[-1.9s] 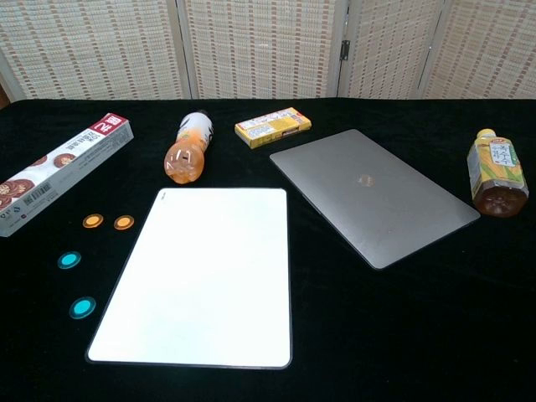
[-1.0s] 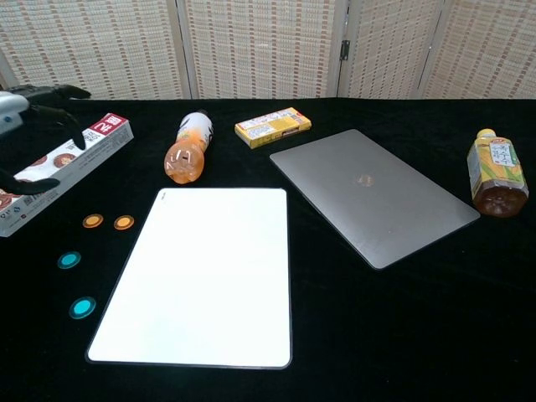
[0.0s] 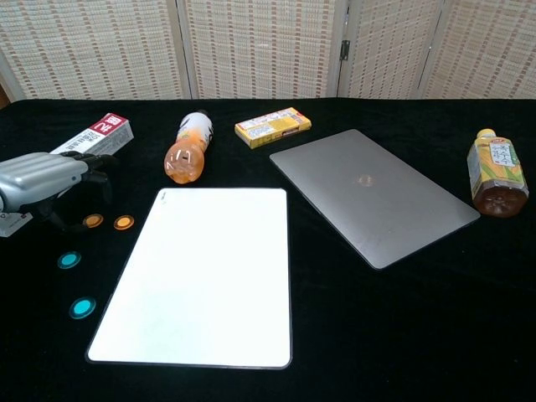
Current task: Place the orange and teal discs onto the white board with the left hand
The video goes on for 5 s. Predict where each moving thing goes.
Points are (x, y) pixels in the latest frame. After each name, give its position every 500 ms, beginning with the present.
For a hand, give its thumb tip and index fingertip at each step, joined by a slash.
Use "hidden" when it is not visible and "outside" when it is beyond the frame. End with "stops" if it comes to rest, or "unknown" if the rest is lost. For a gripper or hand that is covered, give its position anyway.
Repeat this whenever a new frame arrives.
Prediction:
orange disc: (93, 220) (93, 220) (92, 221) (107, 213) (170, 223) (187, 234) stops
orange disc: (124, 222) (124, 222) (124, 222) (124, 222) (124, 222) (124, 222) (124, 222) (126, 221) (139, 219) (157, 222) (162, 229)
left robot hand: (86, 227)/(108, 202) (87, 231)/(105, 211) (88, 230)/(100, 214) (103, 224)/(116, 206) (165, 234)/(182, 217) (158, 228)/(181, 203) (133, 230)/(150, 211) (120, 231)/(133, 214) (134, 229)/(148, 212) (152, 232)/(167, 216) (154, 239)/(171, 222)

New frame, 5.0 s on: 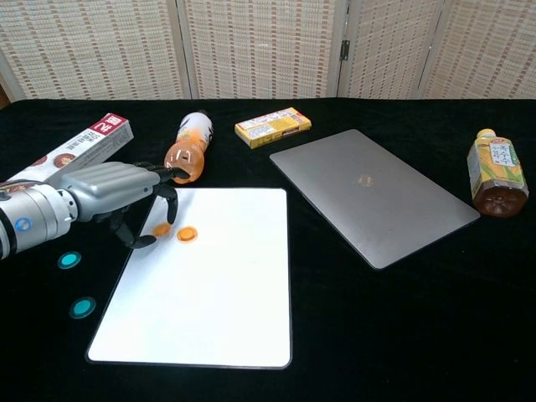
teal disc: (70, 260) (70, 260) (70, 260) (70, 260) (70, 260) (79, 255) (106, 257) (136, 270) (146, 275) stops
left robot hand: (154, 239)/(171, 222) (120, 219)/(140, 198) (62, 246)/(83, 221) (60, 264)/(77, 243) (61, 270)/(76, 252) (70, 266)/(86, 247) (97, 267)/(114, 248) (126, 280)/(145, 261) (128, 280)/(155, 252) (92, 276)/(118, 252) (65, 305)/(94, 276)

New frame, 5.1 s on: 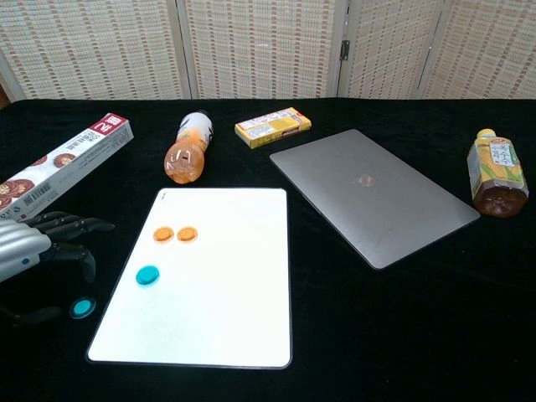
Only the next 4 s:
teal disc: (82, 307) (82, 307) (83, 306) (81, 305) (97, 270) (170, 269) (177, 272) (180, 281) (180, 281)
left robot hand: (59, 311)/(90, 281) (71, 322)/(101, 294) (72, 318)/(95, 296) (71, 317)/(93, 295) (87, 283)/(109, 260) (162, 281)/(182, 262) (167, 283)/(188, 265) (173, 274)/(217, 222) (52, 199)/(82, 142)

